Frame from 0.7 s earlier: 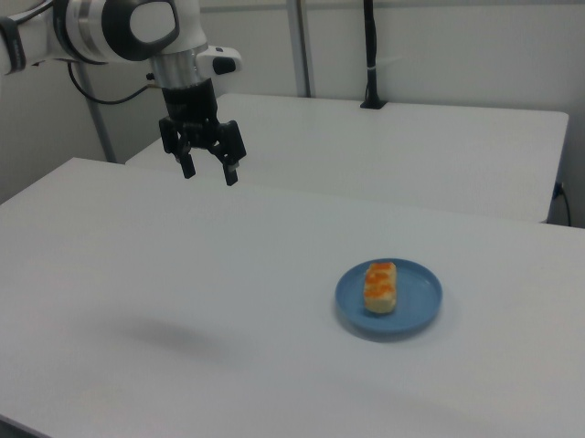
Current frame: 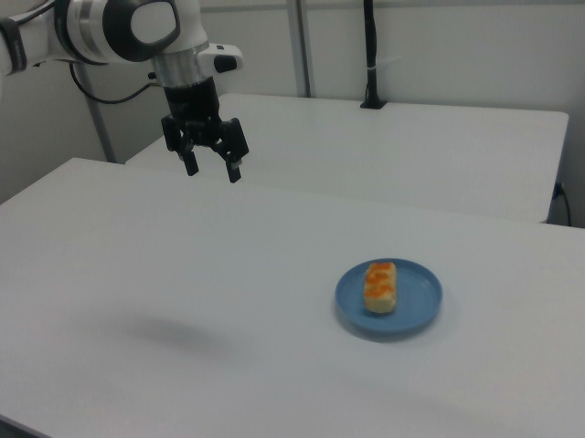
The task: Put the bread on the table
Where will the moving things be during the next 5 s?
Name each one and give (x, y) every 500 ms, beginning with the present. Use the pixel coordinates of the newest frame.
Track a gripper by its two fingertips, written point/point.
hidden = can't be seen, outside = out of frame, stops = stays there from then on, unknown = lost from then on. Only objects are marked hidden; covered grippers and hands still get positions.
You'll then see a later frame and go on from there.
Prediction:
golden bread loaf: (380, 287) (380, 287) (380, 287) (380, 287) (380, 287) (380, 287) (380, 287) (379, 287) (342, 263) (304, 240) (287, 249)
gripper: (235, 180)/(196, 174) (237, 186)/(198, 180) (307, 208)/(265, 202) (377, 256)/(335, 250) (405, 276)/(362, 270) (403, 286)/(362, 281) (395, 283)/(364, 280) (387, 283)/(370, 282) (379, 262)/(373, 262) (307, 238)/(300, 237) (281, 248)/(261, 244)

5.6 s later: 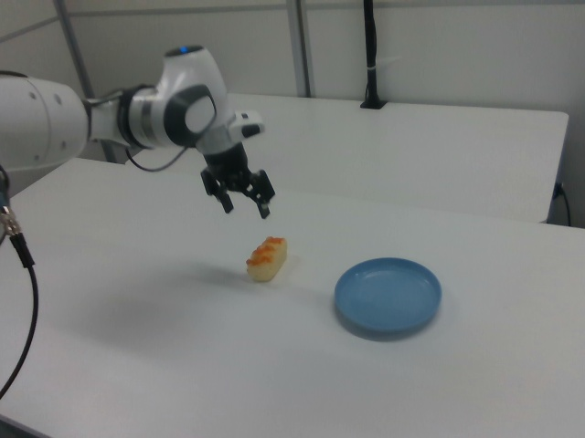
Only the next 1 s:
gripper: (266, 219)/(233, 214) (233, 189)/(198, 185) (225, 175)/(189, 170)

